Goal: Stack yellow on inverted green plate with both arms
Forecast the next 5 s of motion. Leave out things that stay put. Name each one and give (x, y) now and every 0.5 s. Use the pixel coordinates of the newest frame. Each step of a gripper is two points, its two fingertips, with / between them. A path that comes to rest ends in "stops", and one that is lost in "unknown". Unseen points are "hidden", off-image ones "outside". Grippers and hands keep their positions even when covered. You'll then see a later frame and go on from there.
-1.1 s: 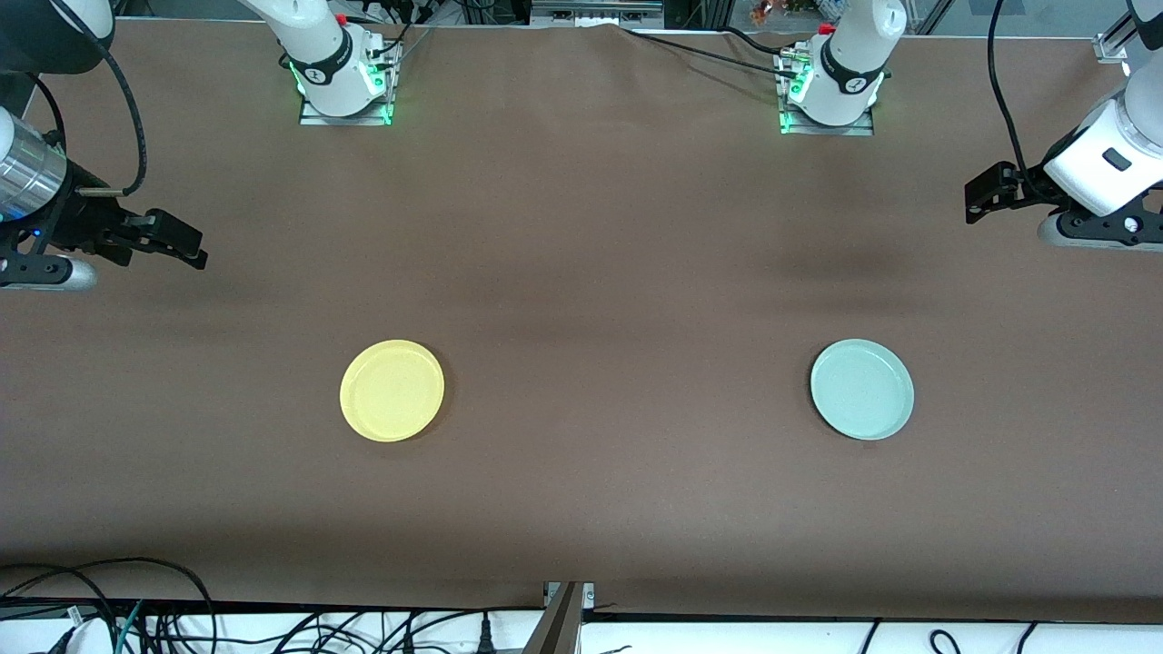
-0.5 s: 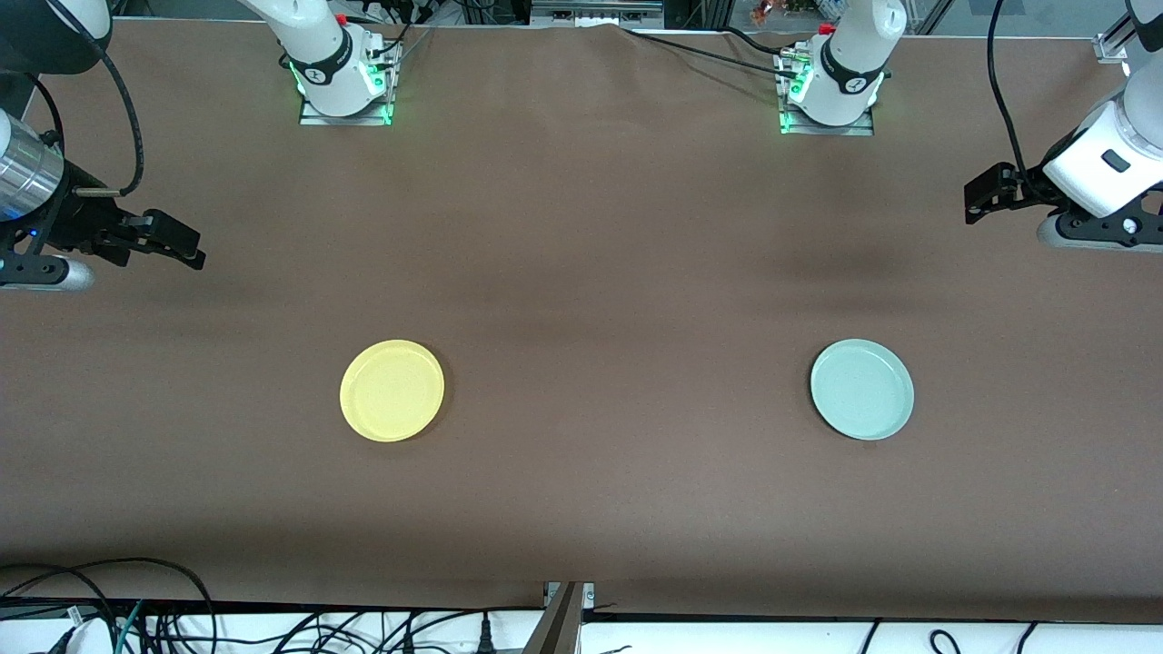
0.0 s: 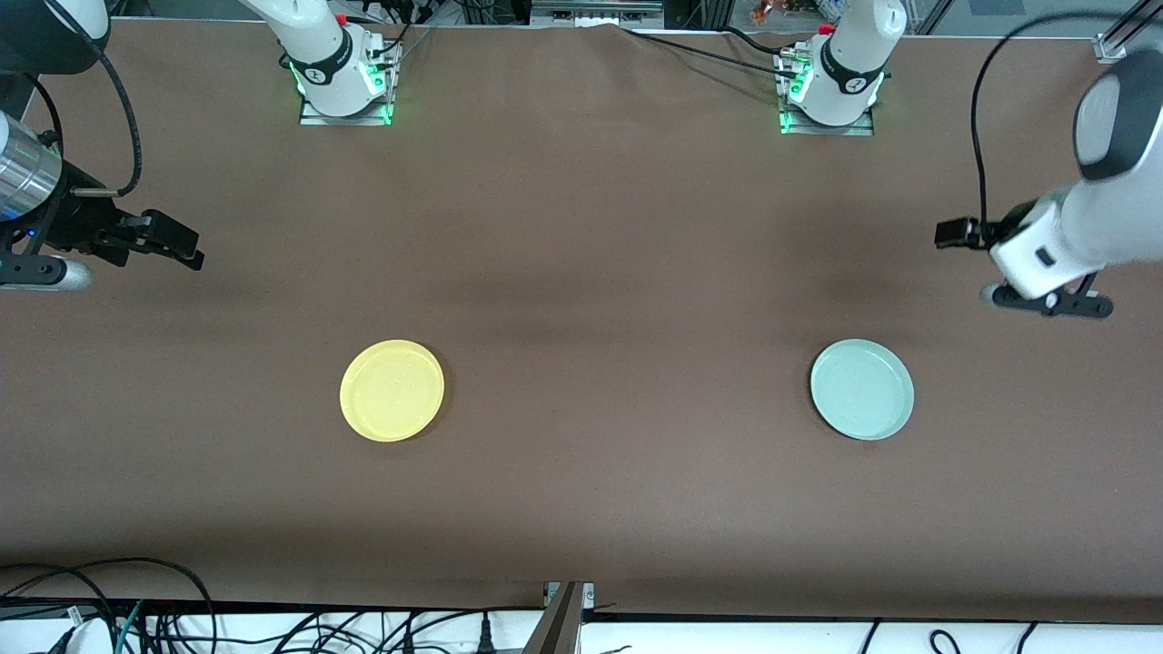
yellow plate: (393, 391) (393, 391) (393, 391) (393, 391) (393, 391) (392, 390) (376, 383) (332, 357) (303, 351) stops
pale green plate: (861, 389) (861, 389) (861, 389) (861, 388) (860, 384) (857, 384) (799, 352) (743, 334) (727, 328) (698, 320) (665, 311)
robot's left gripper: (940, 244)/(1005, 252) (920, 360)/(967, 390) (895, 394)/(938, 425) (891, 402)/(914, 419) (895, 413)/(899, 415) (906, 418)/(907, 419) (825, 381)/(826, 382) (758, 342)/(759, 343) (736, 326)/(737, 326) (713, 310)/(714, 310) (632, 297)/(652, 300)
robot's right gripper: (128, 261)/(196, 264) (131, 264)/(199, 268) (196, 314)/(256, 312) (285, 371)/(335, 367) (322, 392)/(362, 388) (341, 391)/(348, 390) (321, 386)/(322, 386) (274, 361)/(275, 361) (238, 359)/(239, 359) stops

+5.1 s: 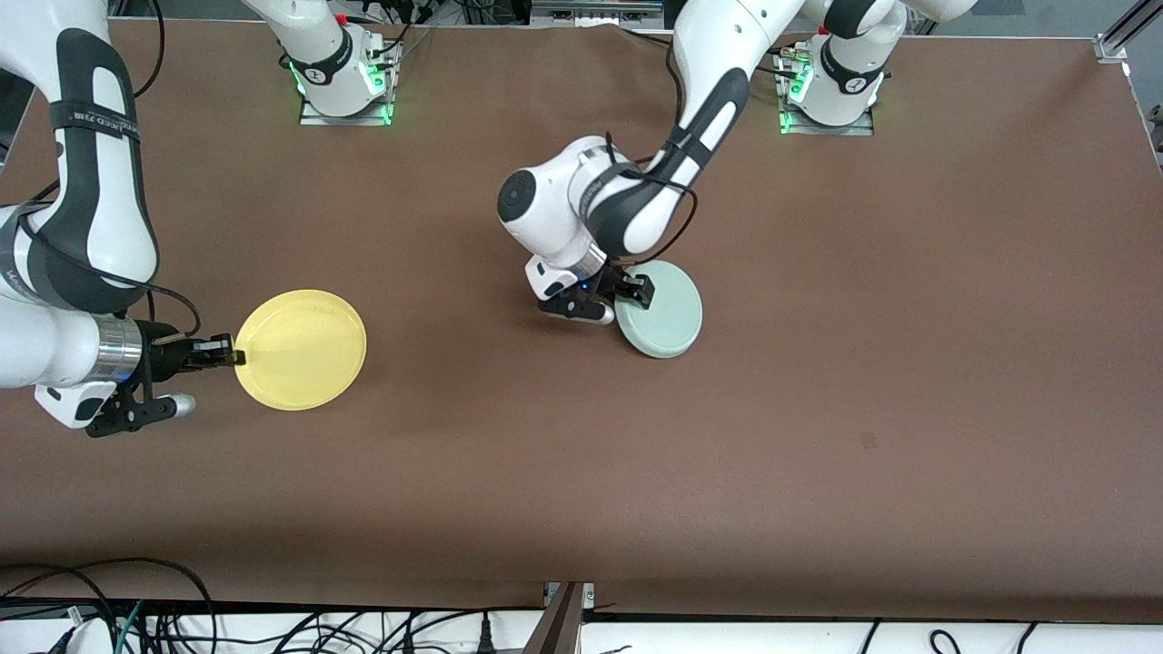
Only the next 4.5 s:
yellow plate: (302, 349) (363, 357) (424, 365) (502, 352) (584, 334) (663, 316) stops
robot's left gripper: (618, 297)/(646, 301) (594, 315)/(643, 317) (709, 358)/(770, 353) (876, 352)/(949, 360) (936, 294)/(1010, 306) (1000, 258)/(1075, 263) (999, 245)/(1073, 249) (991, 232)/(1064, 235) stops
robot's right gripper: (240, 359)/(241, 358) (255, 358)/(256, 358) (347, 365)/(348, 365) (526, 334)/(528, 334) (620, 296)/(621, 296) (620, 295)/(622, 295) (605, 294)/(630, 302) (504, 315)/(553, 336) (328, 292)/(386, 309) (218, 233)/(277, 242)

